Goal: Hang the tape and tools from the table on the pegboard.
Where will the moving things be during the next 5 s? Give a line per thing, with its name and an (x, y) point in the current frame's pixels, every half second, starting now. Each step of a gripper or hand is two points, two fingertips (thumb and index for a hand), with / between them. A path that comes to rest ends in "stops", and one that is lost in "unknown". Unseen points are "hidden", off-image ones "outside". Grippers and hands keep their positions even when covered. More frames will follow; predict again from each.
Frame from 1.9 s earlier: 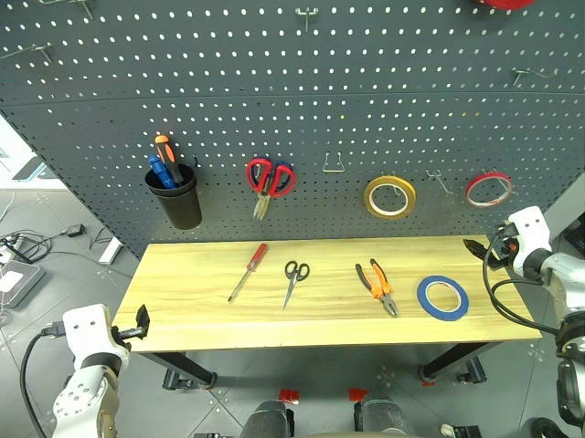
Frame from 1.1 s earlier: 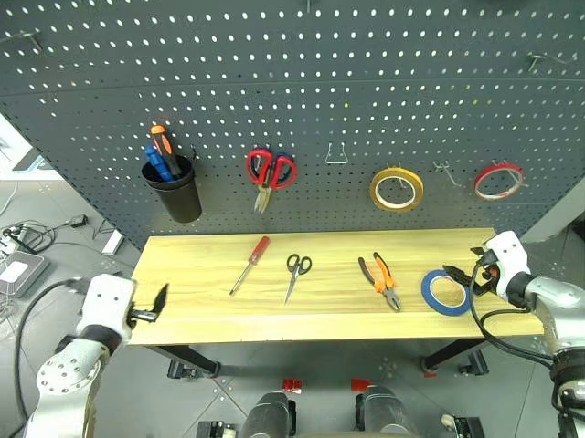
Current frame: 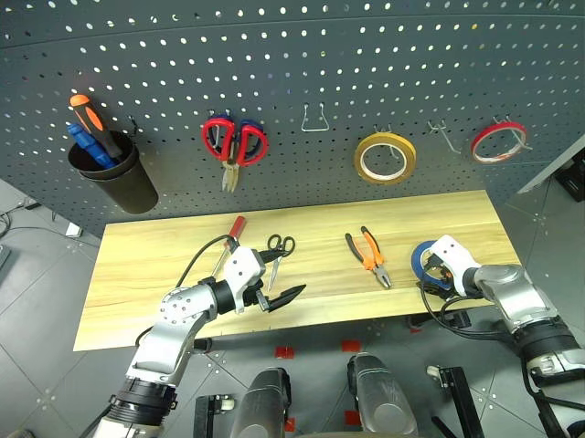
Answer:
blue tape roll: (436, 265) (441, 258) (449, 189) (444, 146) (417, 144) (411, 143) (404, 142) (401, 141) stops
orange-handled pliers: (370, 258) (370, 258) (365, 257) (360, 254) (358, 253) (355, 251) (351, 248) (351, 247) (317, 177) (276, 91) (267, 87)
small black scissors: (279, 257) (279, 257) (275, 258) (269, 259) (268, 258) (263, 259) (259, 260) stops
red-handled screwdriver: (227, 246) (227, 246) (222, 248) (217, 250) (215, 251) (210, 253) (205, 255) stops
yellow tape roll: (385, 158) (385, 158) (377, 156) (369, 154) (364, 153) (358, 152) (351, 150) (349, 149) hidden hidden hidden
large red scissors: (234, 150) (234, 150) (227, 151) (218, 153) (214, 154) (206, 155) (198, 156) (195, 156) stops
left gripper: (289, 251)/(306, 285) (308, 252)/(324, 291) (305, 213)/(328, 250) (304, 182)/(331, 217) (300, 182)/(327, 215) (280, 205)/(304, 238) (261, 228)/(281, 261) (254, 235)/(274, 267) (231, 205)/(262, 233) (204, 175)/(248, 197) (194, 155)/(243, 176)
right gripper: (418, 284)/(433, 266) (425, 273)/(431, 266) (420, 213)/(429, 204) (409, 176)/(424, 163) (385, 186)/(411, 162) (366, 216)/(388, 198) (348, 245)/(365, 233) (342, 257)/(354, 249) (304, 193)/(318, 185) (262, 114)/(280, 106) (257, 110)/(274, 102)
human hand: outside outside outside outside outside outside (529, 251)/(532, 264) (552, 302)/(556, 315) outside outside outside

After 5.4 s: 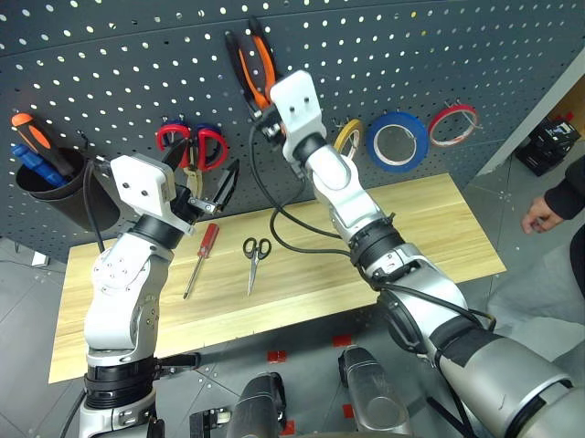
blue tape roll: (397, 141) (396, 148) (392, 156) (396, 156) (405, 151) (414, 146) (417, 144) (420, 141) stops
orange-handled pliers: (261, 83) (269, 112) (272, 129) (276, 127) (282, 117) (288, 107) (291, 103) (291, 99) (291, 98) (290, 98) (294, 97)
small black scissors: (255, 261) (257, 266) (261, 273) (261, 272) (261, 265) (261, 258) (263, 256) (262, 254) (261, 254) (255, 257) (218, 248)
red-handled screwdriver: (201, 258) (205, 264) (209, 271) (210, 269) (209, 261) (207, 253) (209, 250) stops
yellow tape roll: (346, 149) (344, 155) (342, 163) (345, 163) (351, 157) (357, 151) (361, 147) (362, 144) stops
large red scissors: (192, 156) (196, 165) (202, 176) (204, 178) (205, 173) (206, 168) (207, 165) (207, 161) (207, 160) (206, 160) (212, 157)
left gripper: (186, 139)/(239, 159) (188, 156)/(241, 171) (191, 177)/(244, 187) (191, 203)/(241, 214) (189, 229)/(237, 239) (187, 255)/(233, 265) (213, 281)/(253, 291) (229, 275)/(264, 282) (246, 263)/(266, 267) (252, 257)/(257, 259) (214, 250)/(219, 253)
right gripper: (252, 107)/(269, 99) (266, 172)/(288, 155) (275, 231)/(304, 203) (282, 252)/(308, 221) (284, 259)/(308, 228) (285, 266)/(308, 235) (286, 271)/(307, 237) (284, 288)/(301, 248) (288, 296)/(301, 258) (296, 294)/(308, 262) (297, 297)/(310, 264)
human hand: (525, 223)/(527, 234) (530, 236)/(533, 249) (539, 260)/(542, 274) outside outside outside (530, 247)/(533, 261) (529, 247)/(532, 261) outside outside outside

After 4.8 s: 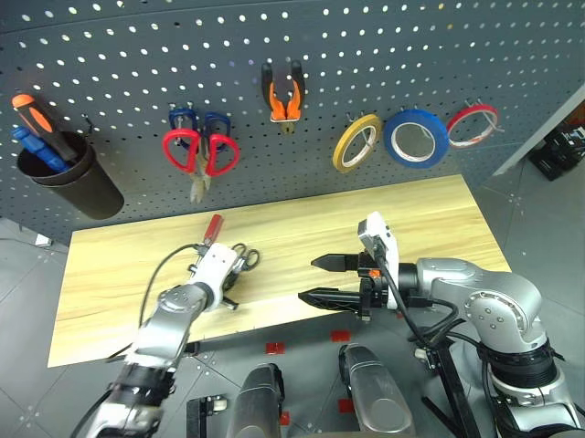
blue tape roll: (416, 139) (426, 142) (428, 142) (428, 142) (427, 142) (426, 142) (422, 141) (414, 139) (416, 134) (422, 120) (423, 114)
orange-handled pliers: (284, 97) (299, 97) (301, 97) (301, 97) (300, 97) (298, 98) (294, 98) (285, 97) (282, 91) (280, 72) (277, 66)
small black scissors: (234, 266) (210, 229) (205, 205) (206, 187) (206, 168) (207, 162) (207, 155) (198, 156) (195, 153) (182, 145) (177, 140)
red-handled screwdriver: (205, 248) (212, 245) (213, 245) (212, 245) (212, 245) (211, 246) (209, 247) (204, 249) (201, 247) (198, 239) (195, 236)
yellow tape roll: (356, 143) (369, 144) (371, 144) (370, 144) (369, 144) (369, 145) (365, 144) (356, 143) (356, 139) (360, 124) (360, 119)
large red scissors: (200, 161) (215, 157) (217, 157) (217, 156) (216, 155) (212, 158) (209, 155) (202, 155) (198, 152) (188, 140) (184, 136)
left gripper: (230, 266)/(236, 267) (205, 234)/(211, 237) (199, 212)/(207, 215) (200, 193)/(208, 196) (201, 174)/(210, 177) (201, 171)/(214, 175) (193, 185)/(223, 192) (166, 240)/(211, 240) (174, 237)/(213, 237) (180, 234)/(217, 234) (180, 237)/(219, 239)
right gripper: (298, 296)/(311, 263) (297, 297)/(309, 263) (291, 281)/(307, 244) (283, 255)/(303, 213) (275, 228)/(300, 183) (271, 193)/(300, 140) (268, 206)/(297, 156) (270, 240)/(295, 198) (251, 244)/(274, 200) (254, 243)/(278, 201) (259, 241)/(283, 199)
human hand: outside outside outside outside (526, 268)/(531, 283) (524, 260)/(527, 274) outside outside outside (555, 357)/(556, 374) outside

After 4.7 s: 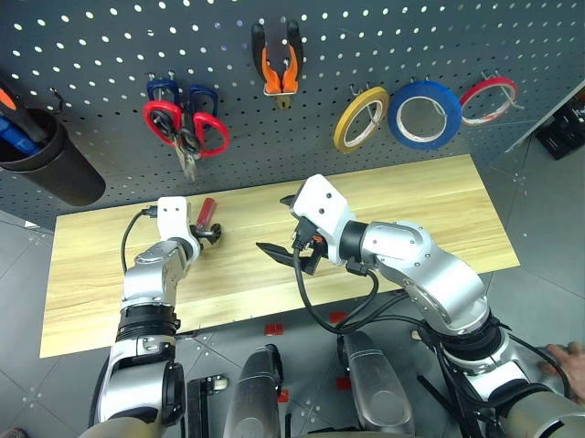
blue tape roll: (424, 115) (423, 114) (424, 113) (424, 112) (422, 117) (420, 128) (416, 140) (405, 148) (394, 153) (391, 159) (391, 163)
orange-handled pliers: (279, 67) (276, 65) (277, 64) (276, 63) (278, 69) (286, 81) (290, 95) (283, 108) (276, 116) (276, 124) (279, 129)
small black scissors: (179, 141) (176, 140) (175, 138) (173, 140) (177, 143) (188, 148) (197, 156) (197, 166) (193, 172) (196, 176) (201, 180)
red-handled screwdriver: (197, 236) (195, 236) (195, 235) (195, 235) (174, 219) (126, 167) (61, 101) (18, 85) (40, 147) (78, 174) (94, 172)
yellow tape roll: (361, 120) (360, 119) (361, 118) (361, 117) (360, 121) (361, 131) (360, 141) (352, 150) (344, 155) (341, 161) (342, 166)
large red scissors: (186, 136) (182, 136) (183, 134) (181, 134) (183, 137) (194, 142) (202, 151) (201, 162) (197, 169) (199, 175) (203, 179)
left gripper: (181, 229)/(218, 228) (180, 243)/(219, 246) (186, 232)/(225, 235) (191, 218)/(212, 219) (170, 196)/(183, 196) (121, 136)/(137, 136) (49, 52)/(68, 54) (3, 28)/(12, 28) (0, 64)/(13, 59) (29, 138)/(85, 134) (51, 207)/(130, 203)
right gripper: (256, 243)/(280, 201) (261, 239)/(286, 197) (264, 237)/(289, 196) (266, 236)/(290, 195) (264, 240)/(287, 196) (260, 248)/(278, 197) (254, 243)/(270, 187) (246, 230)/(262, 174) (241, 229)/(257, 172) (260, 232)/(279, 180) (280, 240)/(301, 192)
human hand: (548, 347)/(541, 367) outside outside outside outside outside (569, 278)/(578, 290) outside (553, 338)/(572, 349) (533, 308)/(549, 316) (522, 290)/(534, 294)

